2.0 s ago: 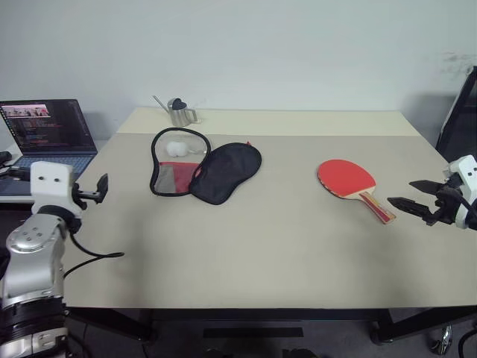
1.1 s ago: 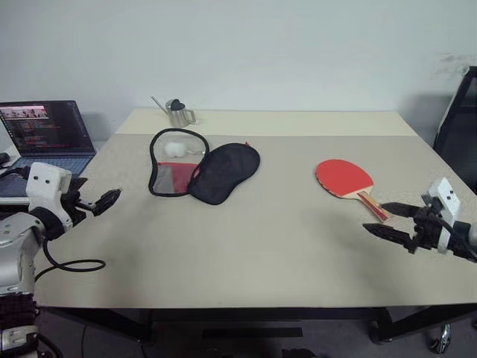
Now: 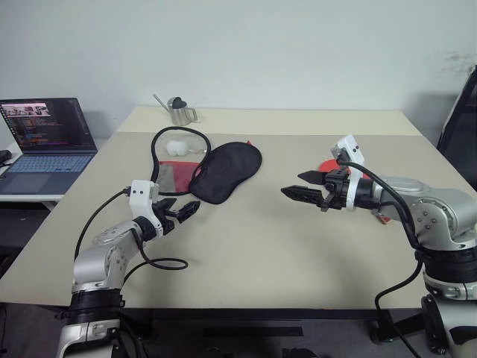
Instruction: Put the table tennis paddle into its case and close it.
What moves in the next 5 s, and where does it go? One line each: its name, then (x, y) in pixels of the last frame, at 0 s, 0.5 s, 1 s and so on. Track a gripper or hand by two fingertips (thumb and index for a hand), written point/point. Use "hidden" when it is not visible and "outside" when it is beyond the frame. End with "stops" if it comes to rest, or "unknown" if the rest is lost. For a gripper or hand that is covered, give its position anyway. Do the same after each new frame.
red and black paddle case: (206, 167) (206, 167) (213, 165) (216, 163) (219, 163) (229, 175) (233, 179) (231, 179) (228, 178) (225, 178) (220, 179)
white plush zipper charm: (177, 149) (177, 149) (186, 146) (188, 145) (189, 145) (199, 149) (203, 151) (200, 151) (198, 151) (194, 152) (188, 153)
left gripper: (200, 202)/(177, 198) (212, 193)/(193, 193) (221, 183)/(206, 184) (226, 179)/(212, 179) (226, 187)/(222, 186) (232, 206)/(228, 204) (228, 208)/(221, 204) (208, 193)/(193, 185) (188, 178)/(165, 167) (182, 171)/(156, 158) (186, 168)/(159, 155)
right gripper: (280, 189)/(297, 175) (279, 190)/(296, 176) (282, 189)/(299, 175) (286, 187)/(304, 175) (286, 187)/(304, 176) (298, 190)/(316, 178) (298, 192)/(315, 180) (284, 193)/(302, 183) (270, 194)/(289, 187) (258, 196)/(277, 189) (244, 197)/(262, 189)

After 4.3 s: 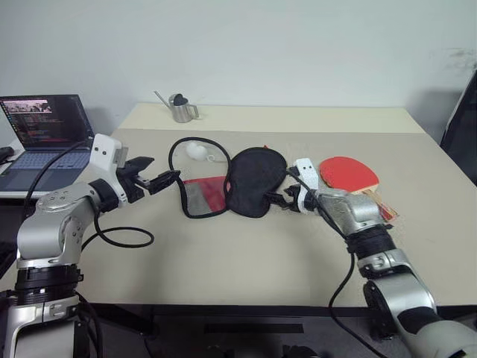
red and black paddle case: (227, 177) (222, 178) (223, 178) (237, 177) (251, 175) stops
red table tennis paddle: (353, 186) (353, 186) (353, 186) (353, 186) (353, 186) (353, 186) (353, 186) (353, 186) (347, 181) (349, 182) (352, 167)
white plush zipper charm: (197, 151) (191, 152) (191, 153) (202, 154) (213, 155) (213, 155) (213, 155) (213, 155) hidden (213, 155) (213, 155)
left gripper: (180, 172)/(154, 159) (185, 170)/(158, 156) (190, 167)/(164, 153) (202, 164)/(178, 148) (214, 160)/(192, 143) (227, 163)/(205, 146) (239, 166)/(217, 147) (250, 169)/(229, 148) (262, 171)/(248, 147) (258, 187)/(249, 159) (241, 195)/(232, 166)
right gripper: (264, 195)/(283, 189) (250, 196)/(268, 189) (252, 190)/(263, 187) (272, 184)/(279, 182) (292, 179)/(295, 177) (313, 183)/(323, 179) (340, 186)/(358, 181) (361, 197)/(385, 191) (347, 202)/(370, 195) (353, 199)/(368, 194) (356, 185)/(368, 181)

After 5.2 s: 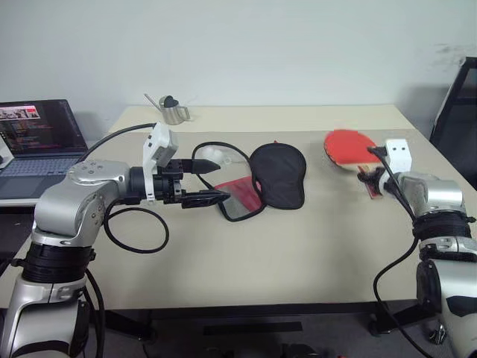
red and black paddle case: (252, 178) (252, 178) (252, 178) (252, 178) (252, 178) (252, 178) (252, 178) (252, 178) (263, 173) (280, 173) (279, 174)
red table tennis paddle: (354, 157) (298, 157) (287, 162) (281, 167) stops
white plush zipper charm: (213, 155) (213, 155) (213, 155) (213, 155) (213, 155) (213, 155) (213, 155) (213, 155) (220, 156) (220, 162) (219, 166)
left gripper: (231, 195)/(221, 167) (229, 198)/(218, 170) (231, 198)/(219, 170) (232, 198)/(219, 170) (226, 189)/(209, 164) (214, 174)/(193, 154) (198, 172)/(174, 158) (199, 180)/(178, 174) (230, 180)/(213, 172) (295, 151)/(272, 143) (286, 131)/(265, 121)
right gripper: (357, 176)/(368, 172) (300, 176)/(311, 173) (289, 180)/(299, 178) (283, 186)/(293, 183) (274, 181)/(289, 175) (265, 171)/(287, 160) (287, 165)/(304, 144) (292, 165)/(307, 142) (298, 158)/(314, 135) (307, 152)/(326, 132) (311, 161)/(332, 149)

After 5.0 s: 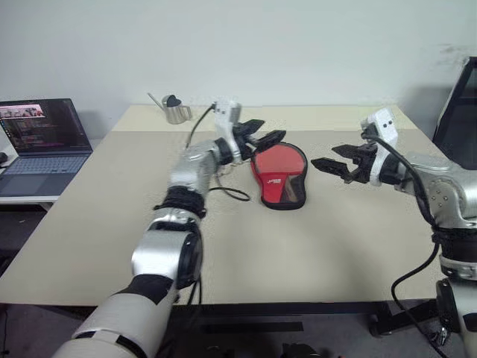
red and black paddle case: (279, 174) (279, 174) (278, 174) (275, 174) (273, 174) (267, 187) (265, 216) (267, 227) (270, 232) (262, 233) (261, 233)
red table tennis paddle: (279, 169) (279, 169) (279, 169) (276, 170) (273, 171) (268, 183) (265, 210) (267, 219) (269, 223) (262, 224) (261, 225)
white plush zipper charm: (219, 166) (219, 166) (219, 166) (217, 167) (214, 167) (216, 168) (230, 168) (244, 174) stops
left gripper: (286, 131)/(265, 121) (233, 161)/(218, 145) (214, 164)/(197, 148) (209, 174)/(192, 157) (203, 187)/(187, 169) (202, 210)/(188, 188) (209, 240)/(199, 213) (208, 254)/(201, 226) (209, 258)/(202, 228) (211, 257)/(204, 228) (213, 251)/(206, 223)
right gripper: (311, 161)/(332, 149) (294, 175)/(314, 171) (286, 180)/(303, 175) (283, 181)/(296, 177) (281, 183)/(288, 178) (274, 198)/(280, 193) (275, 225)/(278, 221) (278, 239)/(281, 235) (283, 242)/(287, 238) (280, 237)/(284, 234) (278, 238)/(294, 235)

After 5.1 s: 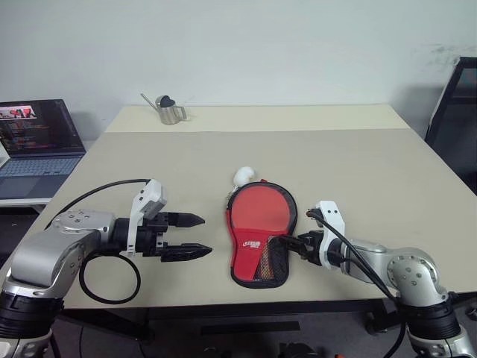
left gripper: (213, 249)/(206, 222) (213, 245)/(205, 217) (210, 256)/(203, 227) (207, 267)/(201, 238) (208, 266)/(202, 237) (210, 259)/(202, 230) (210, 232)/(197, 209) (202, 185)/(179, 171) (218, 177)/(197, 165) (245, 179)/(226, 166) (256, 185)/(239, 175)
right gripper: (277, 238)/(297, 236) (267, 241)/(285, 235) (268, 241)/(279, 236) (270, 243)/(274, 239) (267, 248)/(270, 244) (271, 239)/(281, 233) (271, 214)/(293, 204) (245, 208)/(265, 192) (247, 218)/(266, 202) stops

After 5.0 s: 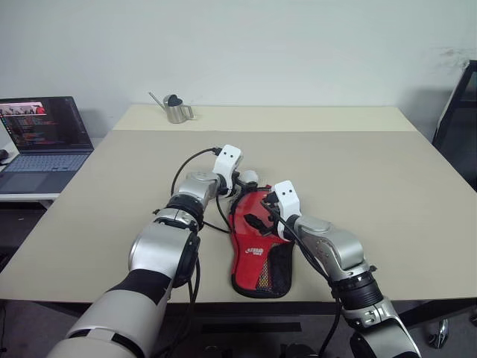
red and black paddle case: (260, 242) (263, 241) (266, 241) stops
red table tennis paddle: (260, 233) (263, 232) (266, 232) stops
white plush zipper charm: (248, 181) (246, 177) (243, 173) hidden hidden hidden hidden hidden (300, 186) stops
white VR controller: hidden hidden hidden hidden (10, 129) (12, 166) (1, 177) hidden hidden hidden hidden
left gripper: (256, 185)/(239, 175) (252, 179)/(242, 173) (249, 173)/(244, 170) (264, 175)/(259, 171) (289, 180)/(285, 176) (308, 190)/(305, 186) (299, 197)/(293, 190) (266, 196)/(255, 180) (242, 212)/(229, 187) (259, 224)/(247, 198) (277, 236)/(266, 209)
right gripper: (244, 216)/(263, 202) (249, 218)/(268, 204) (255, 222)/(273, 209) (253, 231)/(272, 219) (251, 241)/(271, 228) (253, 243)/(272, 230) (256, 240)/(276, 225) (267, 230)/(286, 213) (291, 217)/(308, 198) (294, 193)/(315, 180) (298, 169)/(321, 163)
human hand: outside outside outside outside outside (3, 152)/(43, 155) (0, 166)/(22, 160) outside outside outside outside

